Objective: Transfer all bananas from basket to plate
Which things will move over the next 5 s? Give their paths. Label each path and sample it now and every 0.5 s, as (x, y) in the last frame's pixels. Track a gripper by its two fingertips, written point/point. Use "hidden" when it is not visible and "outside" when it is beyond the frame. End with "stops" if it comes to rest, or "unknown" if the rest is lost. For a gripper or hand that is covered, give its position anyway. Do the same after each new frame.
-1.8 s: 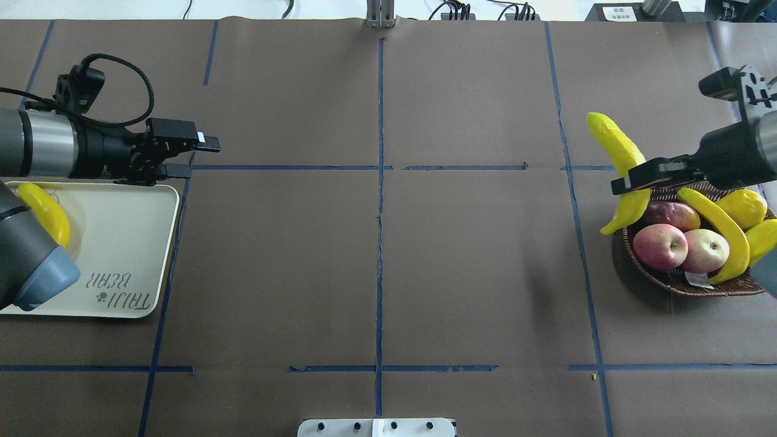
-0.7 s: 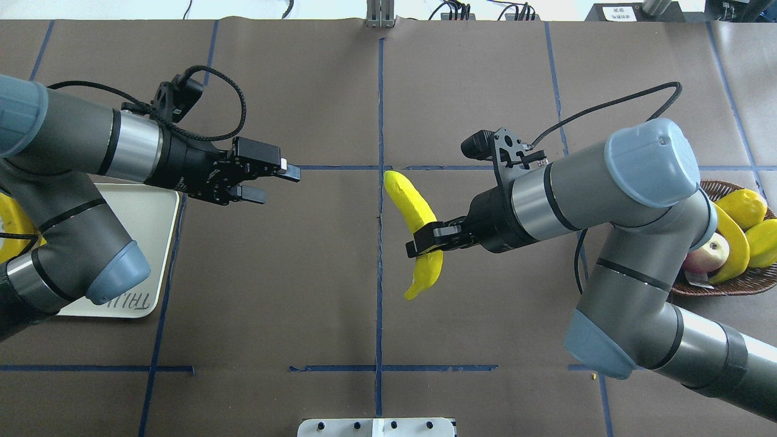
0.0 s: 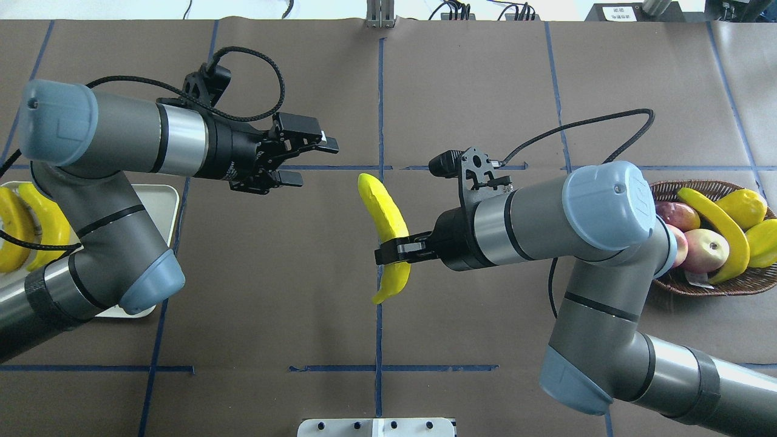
yellow banana: (390, 235) (380, 233) (375, 236) (371, 242) (369, 245) (369, 246) (366, 246) (343, 243) (267, 224) (191, 229) (121, 240)
robot's left gripper: (304, 179)/(337, 148) (320, 202)/(355, 167) (340, 210)/(375, 173) (356, 223)/(389, 191) (366, 223)/(390, 197) (371, 217)/(384, 203) (368, 217)/(380, 203) (346, 215)/(358, 203) (272, 195)/(283, 183) (172, 192)/(182, 179) (117, 215)/(127, 202)
robot's right gripper: (377, 257)/(394, 255) (364, 253)/(382, 252) (360, 256)/(378, 255) (354, 257)/(373, 256) (353, 258)/(371, 257) (353, 258)/(371, 257) (346, 253)/(389, 251) (377, 232)/(422, 232) (432, 215)/(476, 212) (517, 205)/(558, 196) (592, 215)/(628, 199)

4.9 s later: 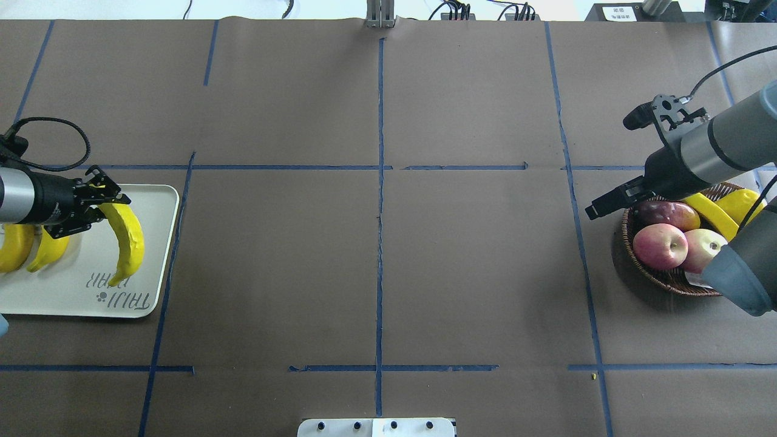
yellow banana: (125, 239) (87, 246) (68, 233) (68, 228) (76, 225) stops
robot's left gripper: (122, 213)/(133, 201) (81, 223)/(92, 211) (63, 210)/(74, 198) (61, 202)/(72, 190) (54, 204)/(81, 175) (77, 193)/(106, 159) (107, 212)/(138, 181) (114, 219)/(145, 189) stops
robot's right gripper: (587, 215)/(624, 199) (600, 216)/(635, 200) (599, 216)/(634, 200) (599, 216)/(634, 199) (600, 216)/(636, 199) (640, 226)/(676, 210) (696, 236)/(732, 213) (696, 229)/(734, 202) (710, 226)/(744, 195) (709, 219)/(741, 188) (706, 219)/(738, 190)

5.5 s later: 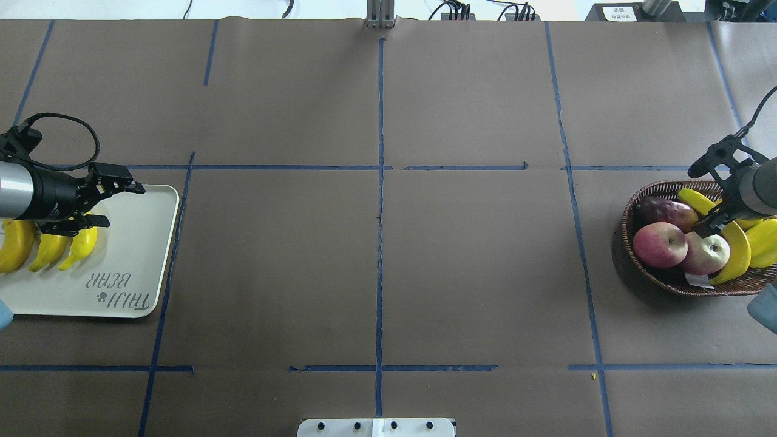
yellow banana: (726, 233) (729, 236) (732, 238) (733, 239) (735, 239) (738, 238) (699, 229) (651, 219) (602, 209) (538, 202) (462, 204)
robot's left gripper: (115, 221)/(147, 191) (115, 221)/(147, 191) (115, 221)/(147, 191) (114, 221)/(146, 191) (114, 221)/(146, 191) (114, 220)/(146, 191) (119, 218)/(150, 188) (140, 205)/(171, 175) (181, 181)/(211, 151) (222, 160)/(251, 128) (278, 158)/(310, 127)
robot's right gripper: (698, 226)/(730, 199) (703, 230)/(734, 204) (703, 231)/(731, 208) (702, 228)/(723, 209) (709, 223)/(720, 214) (710, 220)/(722, 210) (677, 210)/(688, 201) (633, 202)/(646, 194) (597, 187)/(610, 182) (529, 180)/(541, 178) (456, 182)/(467, 181)

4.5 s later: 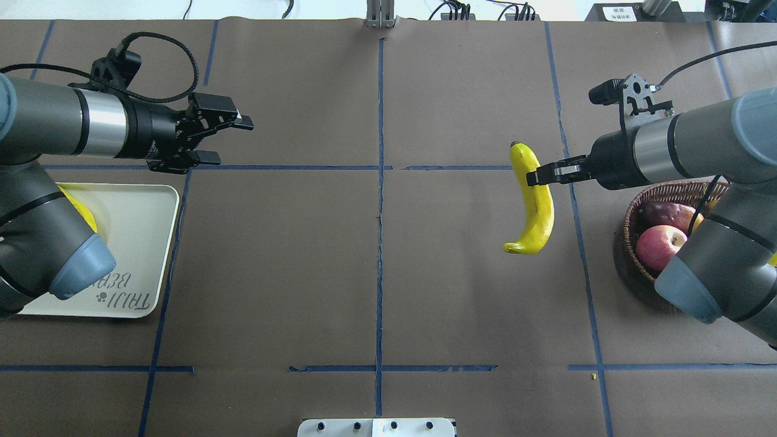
yellow banana: (534, 202) (458, 206) (393, 232) (368, 245) (361, 245) (361, 245) (361, 245) (362, 245) (343, 242) (323, 239) (243, 196)
robot's left gripper: (224, 159)/(253, 127) (280, 158)/(312, 127) (314, 163)/(348, 132) (333, 177)/(368, 148) (342, 194)/(376, 168) (349, 205)/(382, 181) (357, 208)/(384, 189) (363, 205)/(379, 194) (359, 204)/(374, 194) (323, 197)/(338, 186) (237, 168)/(248, 153)
robot's right gripper: (527, 180)/(538, 178) (453, 182)/(464, 182) (386, 212)/(398, 211) (364, 222)/(377, 221) (360, 221)/(372, 220) (360, 220)/(372, 219) (359, 220)/(372, 219) (360, 220)/(372, 219) (354, 217)/(386, 216) (378, 210)/(418, 209) (454, 183)/(494, 186)

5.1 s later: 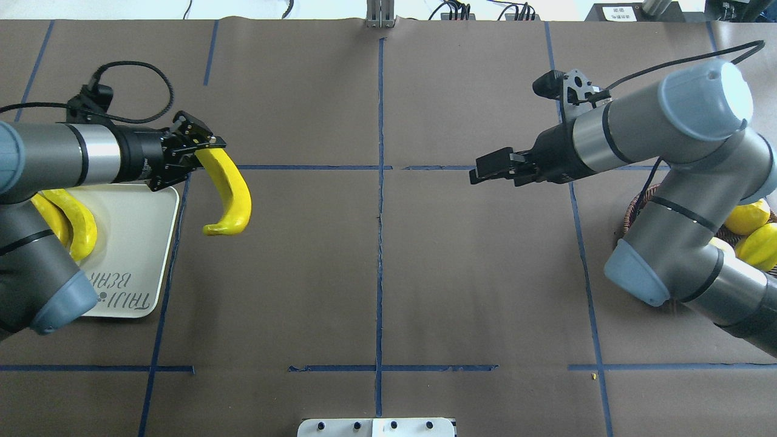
yellow banana: (228, 188) (166, 173) (126, 195) (112, 202) (122, 215) (125, 217) (124, 220) (122, 223) stops
robot's left gripper: (222, 161)/(231, 146) (152, 144)/(157, 127) (117, 163)/(120, 150) (99, 167)/(102, 154) (113, 180)/(117, 169) (112, 192)/(117, 176) (70, 203)/(83, 178) (30, 193)/(48, 175) outside/(24, 184) outside outside
robot's right gripper: (470, 180)/(510, 182) (550, 183)/(588, 179) (562, 185)/(600, 180) (562, 185)/(600, 180) (562, 185)/(599, 180) (561, 185)/(598, 180) (561, 185)/(599, 180) (583, 181)/(621, 174) (641, 175)/(678, 163) (682, 173)/(719, 155) (712, 171)/(748, 150)

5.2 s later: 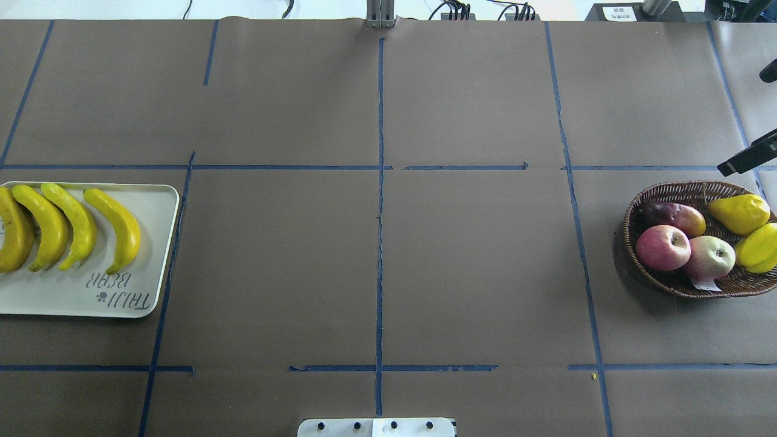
robot's right gripper: (720, 171)/(756, 149) (748, 173)/outside outside outside outside outside outside stops

